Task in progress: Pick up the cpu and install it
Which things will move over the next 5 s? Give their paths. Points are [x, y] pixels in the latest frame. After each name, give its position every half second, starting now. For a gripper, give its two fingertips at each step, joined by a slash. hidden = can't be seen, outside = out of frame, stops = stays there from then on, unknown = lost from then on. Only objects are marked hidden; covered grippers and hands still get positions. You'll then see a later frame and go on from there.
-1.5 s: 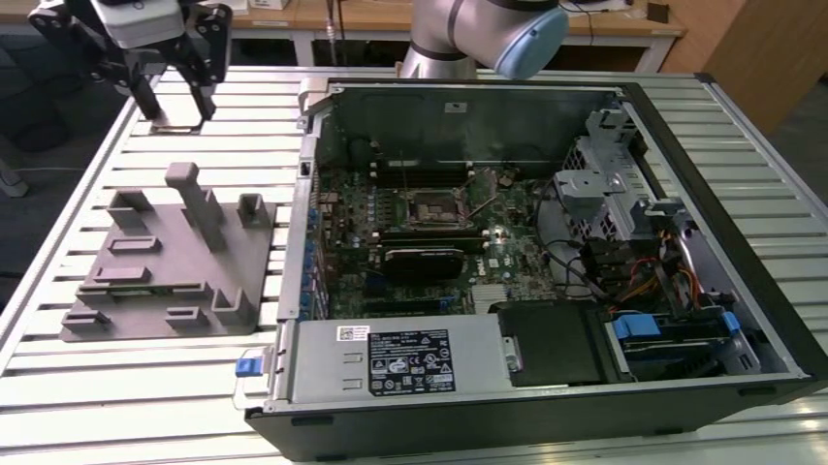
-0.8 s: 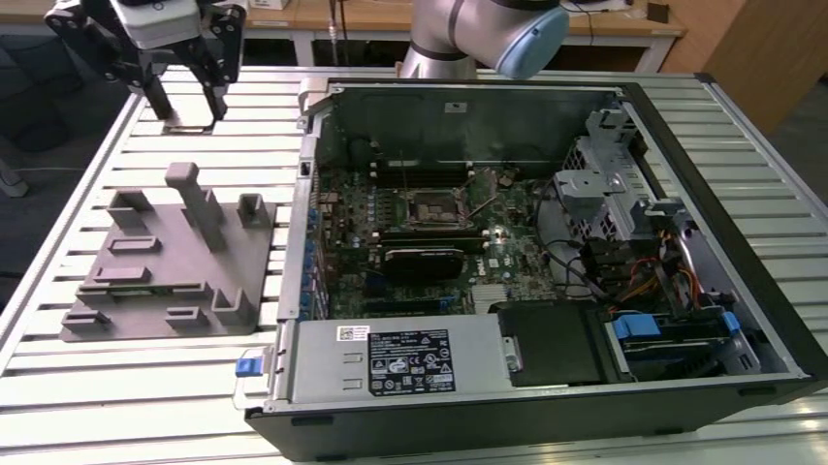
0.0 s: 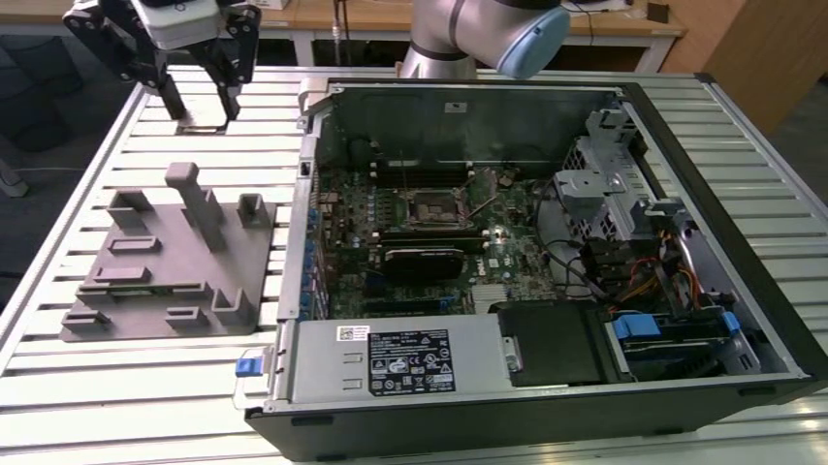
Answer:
square silver CPU chip: [202, 115] [208, 115] [214, 115] [219, 115] [223, 115] [229, 115] [235, 115] [241, 116] [246, 116] [253, 116] [260, 116]
gripper: [236, 125]/[190, 125] [243, 125]/[197, 125] [248, 126]/[203, 125] [251, 126]/[206, 125] [255, 126]/[210, 126] [260, 126]/[215, 126] [267, 126]/[222, 126] [272, 126]/[228, 126] [277, 126]/[233, 126] [280, 126]/[235, 126] [285, 127]/[240, 126]

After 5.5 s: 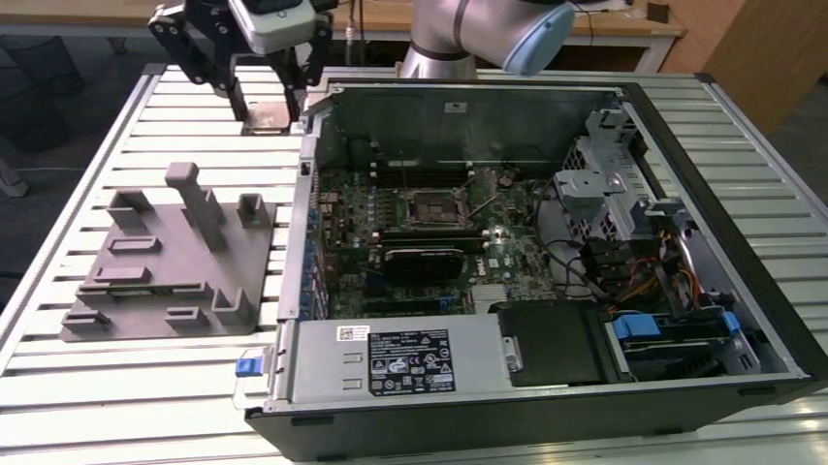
square silver CPU chip: [267, 116] [290, 117] [310, 118] [326, 118] [347, 118] [367, 118] [388, 119] [407, 118] [425, 116] [438, 113] [446, 112]
gripper: [296, 127]/[252, 126] [319, 127]/[275, 127] [338, 127]/[295, 127] [352, 128]/[309, 127] [368, 128]/[326, 128] [388, 128]/[346, 128] [410, 128]/[368, 128] [430, 128]/[388, 127] [444, 124]/[404, 124] [458, 121]/[418, 121] [465, 121]/[425, 121]

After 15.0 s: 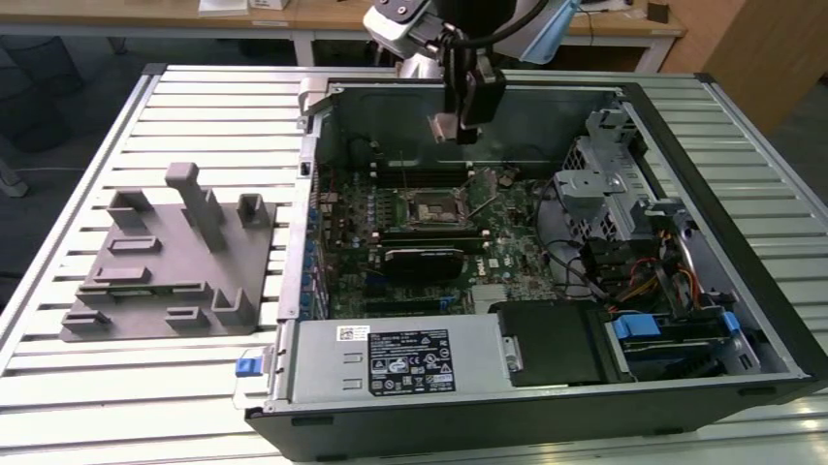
square silver CPU chip: [452, 124] [452, 126] [452, 128] [451, 130] [450, 133] [450, 135] [449, 137] [449, 139] [449, 142] stops
gripper: [463, 149]/[453, 123] [463, 151]/[453, 125] [463, 152]/[453, 126] [462, 154]/[453, 128] [462, 156]/[452, 130] [462, 158]/[452, 132] [461, 160]/[451, 134] [461, 163]/[451, 137] [460, 165]/[451, 139] stops

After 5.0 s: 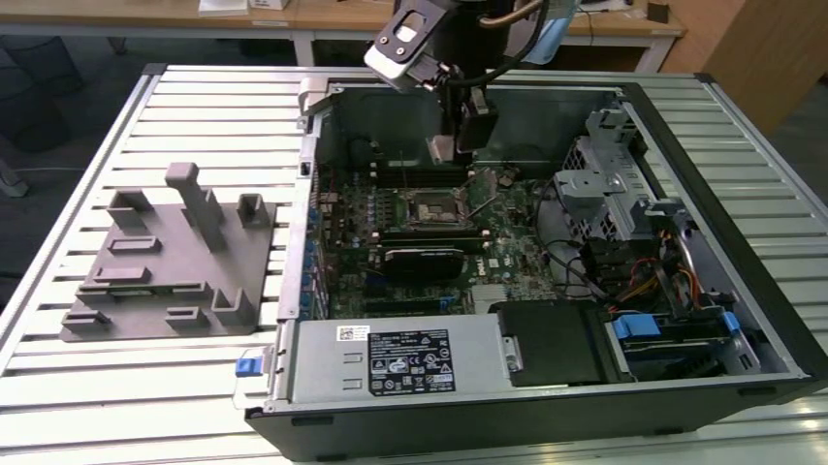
square silver CPU chip: [449, 147] [449, 150] [448, 153] [448, 156] [448, 159] [447, 163] [446, 166] [445, 170] stops
gripper: [459, 170]/[450, 144] [459, 173]/[450, 147] [458, 175]/[449, 149] [458, 178]/[449, 152] [458, 182]/[449, 156] [456, 184]/[447, 159] [454, 187]/[447, 162] [453, 190]/[446, 165] stops

